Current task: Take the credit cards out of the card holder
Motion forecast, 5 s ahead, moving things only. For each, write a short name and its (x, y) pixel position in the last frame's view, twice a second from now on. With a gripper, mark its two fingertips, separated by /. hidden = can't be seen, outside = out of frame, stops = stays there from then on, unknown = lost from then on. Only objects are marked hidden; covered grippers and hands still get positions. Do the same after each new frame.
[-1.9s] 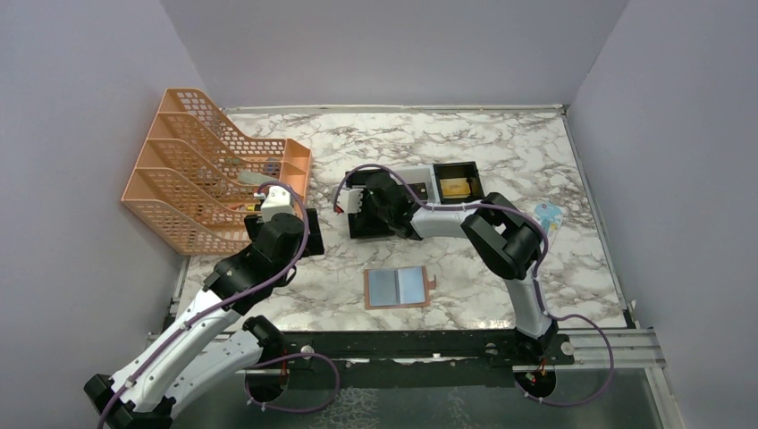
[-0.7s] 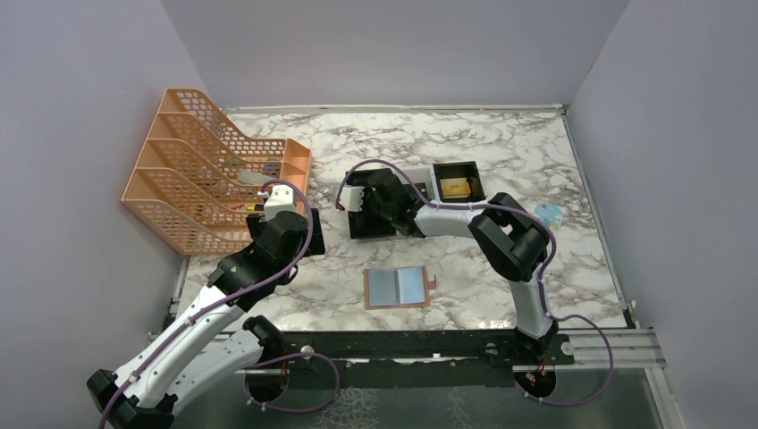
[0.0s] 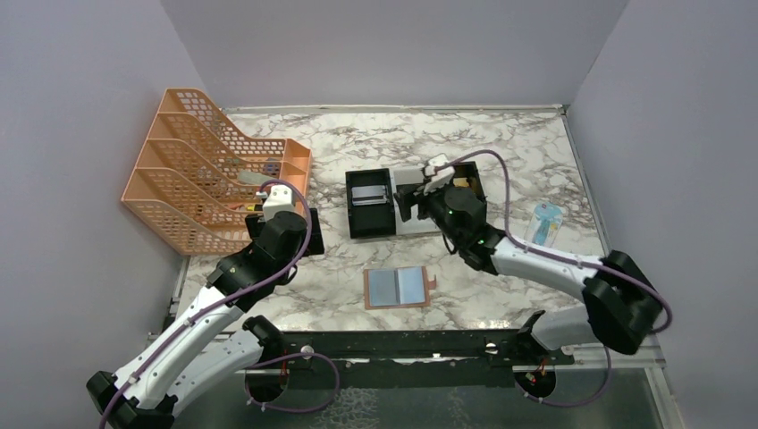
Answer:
robot's left gripper: (278, 235)/(316, 231) (280, 237)/(318, 233) (279, 237)/(317, 233) (279, 236)/(316, 232) (278, 236)/(316, 232) (282, 237)/(319, 234) (335, 262)/(364, 262) (372, 276)/(395, 278) (378, 283)/(400, 285) (381, 285)/(403, 286) (383, 287)/(401, 287)
robot's right gripper: (394, 194)/(420, 181) (394, 270)/(411, 263) (378, 284)/(396, 277) (375, 282)/(394, 275) (377, 282)/(391, 277) (385, 280)/(388, 279) (390, 279)/(392, 279) (391, 279)/(393, 280) stops

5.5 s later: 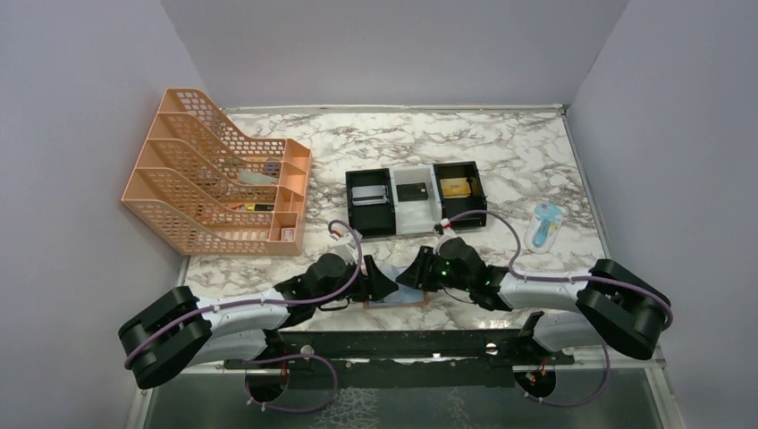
robot's left gripper: (385, 287)/(398, 286) (402, 283)/(414, 283) (413, 287)/(427, 289) (416, 288)/(430, 289) (373, 274)/(399, 274) (339, 276)/(368, 271) (334, 276)/(363, 271) stops
robot's right gripper: (398, 278)/(403, 279) (431, 259)/(438, 262) (443, 257)/(451, 260) (432, 260)/(440, 262) (417, 264)/(426, 264) (378, 275)/(390, 271) (376, 283)/(395, 276) (373, 284)/(395, 276) (372, 283)/(395, 275) (371, 282)/(392, 274) (373, 279)/(389, 274)

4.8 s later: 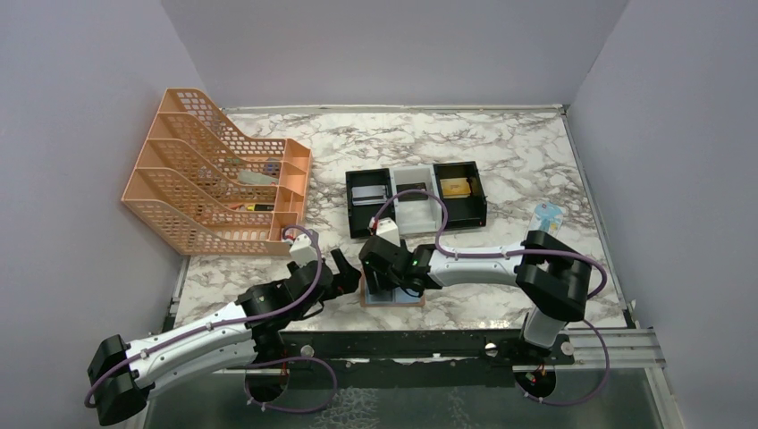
robot's left gripper: (331, 280)/(359, 272) (330, 281)/(358, 273) (331, 280)/(359, 273) (345, 282)/(371, 278) (359, 284)/(380, 282) (366, 288)/(383, 286) (376, 288)/(391, 287) (379, 291)/(395, 290) (398, 283)/(414, 283) (383, 287)/(401, 287) (366, 284)/(388, 283)
robot's right gripper: (371, 282)/(392, 275) (374, 278)/(385, 275) (379, 279)/(380, 278) (386, 278)/(386, 278) (386, 278)/(386, 278) (385, 278)/(385, 278) (383, 279)/(389, 279) (409, 255)/(421, 256) (437, 246)/(450, 249) (427, 263)/(443, 262) (421, 281)/(438, 275)

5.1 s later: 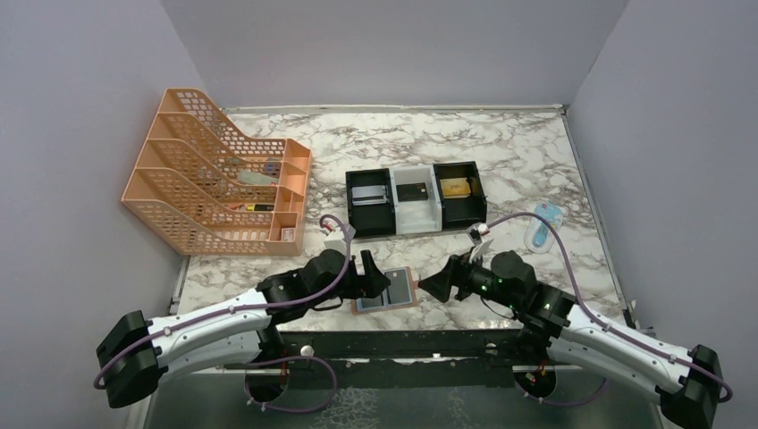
robot's left gripper: (365, 281)/(389, 281) (364, 275)/(388, 276) (363, 281)/(382, 280) (371, 281)/(385, 280) (379, 284)/(392, 283) (386, 286)/(395, 285) stops
robot's right gripper: (420, 282)/(434, 277) (404, 272)/(415, 268) (401, 285)/(409, 282) (398, 286)/(402, 285) (403, 282)/(407, 280) stops

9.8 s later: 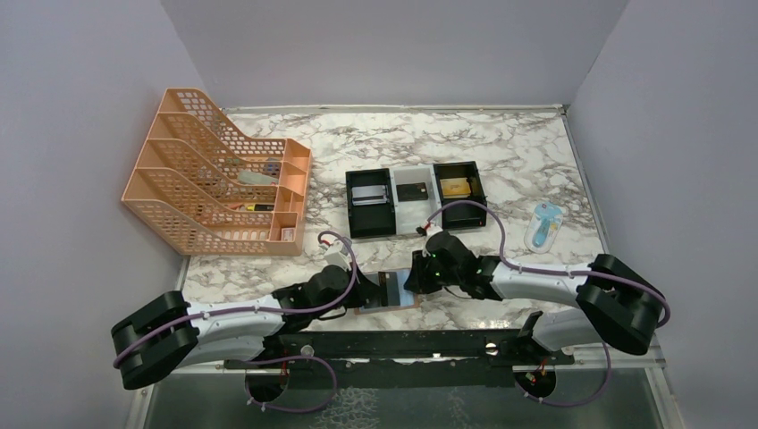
black credit card: (388, 289) (390, 289) (390, 290) (388, 287) (381, 285) (374, 283) (365, 283) (367, 283) (377, 282) (386, 276) (389, 275)
robot's left gripper: (382, 289)/(382, 289) (383, 289)/(383, 289) (385, 290)/(387, 290) (385, 287)/(385, 287) (374, 287)/(374, 287) (370, 283)/(370, 283) (358, 283)/(358, 283) (359, 283)/(359, 283) (372, 281)/(372, 281) (382, 275)/(382, 275) (385, 275)/(385, 275)
robot's right gripper: (405, 285)/(408, 284) (395, 288)/(400, 287) (395, 286)/(399, 285) (398, 283)/(403, 282) (397, 286)/(401, 284) (380, 287)/(384, 285) (383, 299)/(387, 297) (385, 293)/(390, 290) (401, 270)/(414, 268) (408, 267)/(417, 262) (399, 283)/(403, 279)

